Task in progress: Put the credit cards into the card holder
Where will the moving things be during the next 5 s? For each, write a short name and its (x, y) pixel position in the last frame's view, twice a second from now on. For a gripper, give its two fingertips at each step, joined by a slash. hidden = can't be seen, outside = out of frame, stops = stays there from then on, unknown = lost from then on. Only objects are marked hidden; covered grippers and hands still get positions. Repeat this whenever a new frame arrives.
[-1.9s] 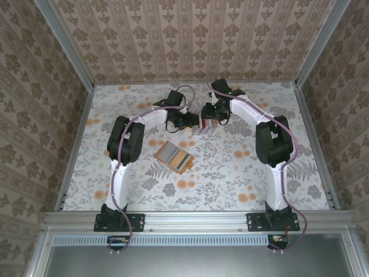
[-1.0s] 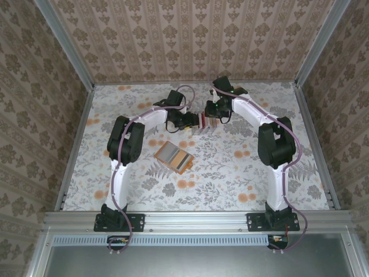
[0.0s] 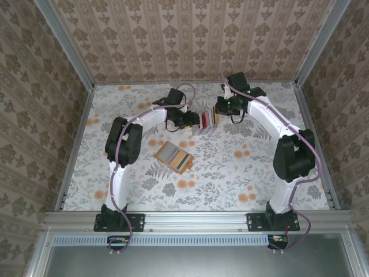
orange card holder: (174, 157) (174, 157) (174, 157) (175, 151) (175, 149) stops
gold card with black stripe: (217, 115) (194, 143) (180, 181) (191, 166) (191, 156) (185, 151) (179, 147) (178, 147) (177, 146) (174, 146) (171, 147)
robot's left gripper: (192, 126)/(198, 124) (175, 122)/(181, 120) (172, 130)/(178, 128) (172, 134)/(178, 132) (168, 135)/(174, 134) (158, 146)/(164, 144) (158, 151)/(163, 149) (158, 150)/(163, 149) stops
robot's right gripper: (217, 111)/(217, 111) (198, 134)/(198, 134) (178, 176)/(178, 176) (190, 162)/(191, 162) (191, 153)/(191, 153) (181, 146)/(181, 146) (178, 144)/(178, 144) (178, 144)/(178, 144) (177, 143)/(177, 143) (175, 142)/(175, 142) (172, 144)/(172, 144)

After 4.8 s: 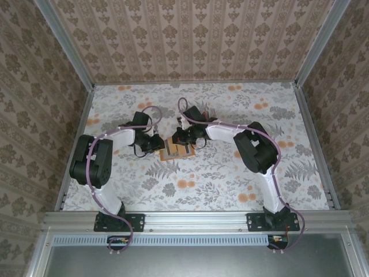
robot's right gripper: (172, 143)/(173, 143) (171, 145)/(171, 145) (173, 147)/(173, 147) (174, 148)/(174, 148) (172, 149)/(174, 149) (175, 147)/(181, 147) (189, 149)/(197, 148) (195, 149)/(203, 149) (185, 154)/(193, 153) stops

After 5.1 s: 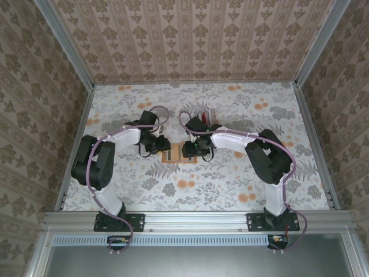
robot's left gripper: (164, 151)/(169, 150) (165, 152)/(170, 150) (166, 151)/(171, 150) (163, 145)/(168, 144) (174, 144)/(176, 143) (175, 149)/(175, 149) stops
robot's right gripper: (186, 155)/(194, 154) (183, 154)/(191, 153) (177, 151)/(184, 152) (177, 150)/(184, 152) (177, 150)/(185, 151) (178, 150)/(185, 151) (180, 148)/(187, 150) (179, 149)/(186, 151) (177, 149)/(184, 152) (177, 150)/(181, 152) (180, 151)/(180, 151)

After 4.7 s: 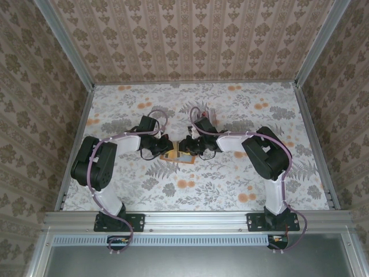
robot's left gripper: (173, 150)/(173, 150) (169, 151)/(172, 149) (162, 147)/(167, 145) (166, 149)/(167, 148) (175, 147)/(175, 147) (175, 150)/(175, 150) (177, 150)/(177, 150) (175, 150)/(176, 150) (166, 142)/(168, 141) (160, 146)/(162, 145) (152, 146)/(153, 145)
robot's right gripper: (178, 150)/(181, 152) (179, 150)/(179, 150) (184, 148)/(184, 148) (185, 148)/(185, 148) (185, 148)/(185, 148) (185, 148)/(185, 148) (181, 146)/(181, 146) (179, 146)/(179, 146) (174, 147)/(176, 148) (166, 147)/(170, 148) (163, 153)/(169, 154)

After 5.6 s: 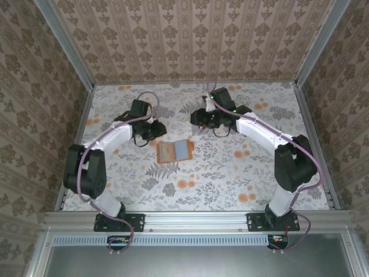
robot's left gripper: (162, 135)/(165, 133) (180, 125)/(186, 123) (191, 125)/(196, 123) (192, 128)/(197, 126) (192, 128)/(198, 127) stops
robot's right gripper: (190, 121)/(197, 123) (208, 120)/(216, 122) (205, 116)/(214, 117) (205, 118)/(213, 119) (203, 117)/(211, 119) (204, 117)/(211, 119) (206, 117)/(210, 118) (209, 117)/(210, 117) (212, 115)/(212, 115) (214, 115)/(214, 115) (217, 117)/(218, 117)

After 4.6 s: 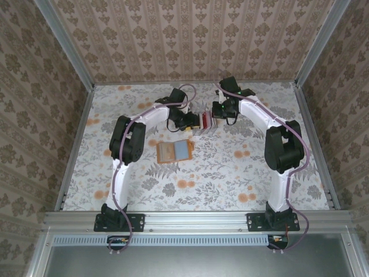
black card: (213, 118) (216, 117) (219, 115) (221, 112) (204, 125) (180, 148) (178, 151) (179, 153) (176, 151) (177, 149) (171, 149)
robot's left gripper: (193, 129)/(198, 127) (194, 130)/(200, 128) (194, 130)/(200, 128) (193, 129)/(199, 127) (175, 123)/(181, 121) (158, 150)/(163, 148) (156, 153)/(161, 151) (157, 154)/(162, 152) stops
robot's right gripper: (214, 116)/(214, 116) (217, 117)/(217, 117) (217, 118)/(217, 118) (222, 111)/(222, 111) (212, 117)/(212, 117) (184, 144)/(184, 144) (181, 148)/(181, 148) (183, 150)/(183, 150) (181, 149)/(181, 149) (181, 147)/(182, 147) (176, 148)/(176, 148)

